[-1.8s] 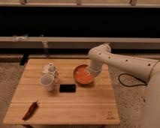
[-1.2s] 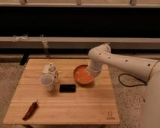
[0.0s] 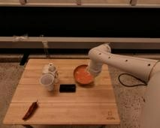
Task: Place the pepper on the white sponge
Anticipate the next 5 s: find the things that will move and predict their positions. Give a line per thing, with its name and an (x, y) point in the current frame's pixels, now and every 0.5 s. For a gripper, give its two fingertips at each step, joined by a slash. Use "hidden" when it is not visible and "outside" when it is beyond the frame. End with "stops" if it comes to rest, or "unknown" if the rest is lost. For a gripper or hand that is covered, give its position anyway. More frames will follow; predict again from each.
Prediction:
robot's right gripper: (95, 85)/(84, 73) (95, 85)/(84, 73) (95, 85)/(84, 73) (94, 86)/(83, 74) (88, 95)/(74, 83) (73, 107)/(56, 96) (59, 113)/(42, 104) (52, 112)/(33, 107) (47, 114)/(28, 110) (42, 114)/(23, 111) (39, 113)/(21, 110)

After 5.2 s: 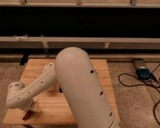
dark red chili pepper: (30, 111) (30, 109) (30, 106) (29, 99) (31, 87) (36, 76) (41, 69) (46, 69) (49, 69) (49, 71) (48, 73)
robot's right gripper: (39, 112)/(22, 110) (35, 110)/(29, 109) (31, 106)/(29, 106) (31, 99)/(29, 99) (32, 89)/(30, 89) (36, 77)/(34, 77) (41, 71)/(39, 71) (46, 70)/(44, 69) (49, 70)/(47, 69) (49, 72)/(47, 71) (54, 75)/(43, 70)

